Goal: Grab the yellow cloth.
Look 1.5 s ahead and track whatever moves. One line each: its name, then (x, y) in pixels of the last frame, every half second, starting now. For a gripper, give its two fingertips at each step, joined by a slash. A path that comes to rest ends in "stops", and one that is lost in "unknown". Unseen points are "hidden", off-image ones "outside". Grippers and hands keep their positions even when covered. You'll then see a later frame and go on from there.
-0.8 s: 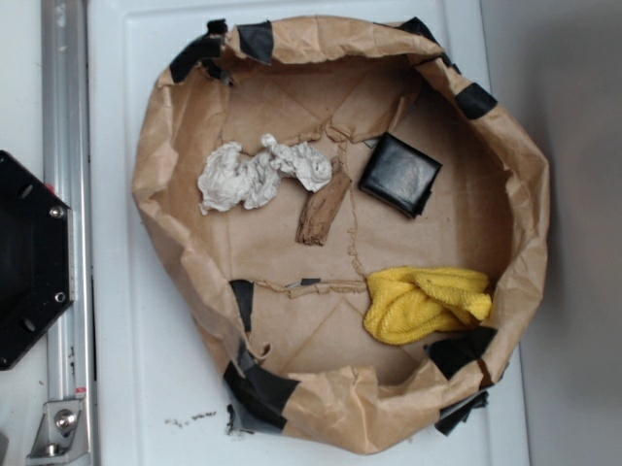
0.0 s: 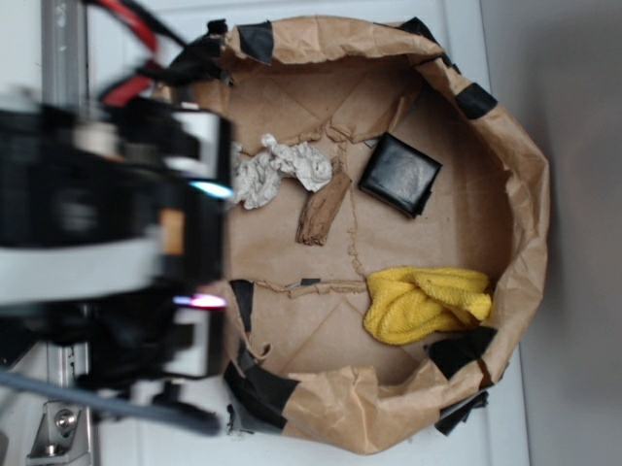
black robot gripper: (212, 146)/(202, 332) (388, 170)/(359, 321) (429, 230)/(392, 348) (431, 255)/(394, 353)

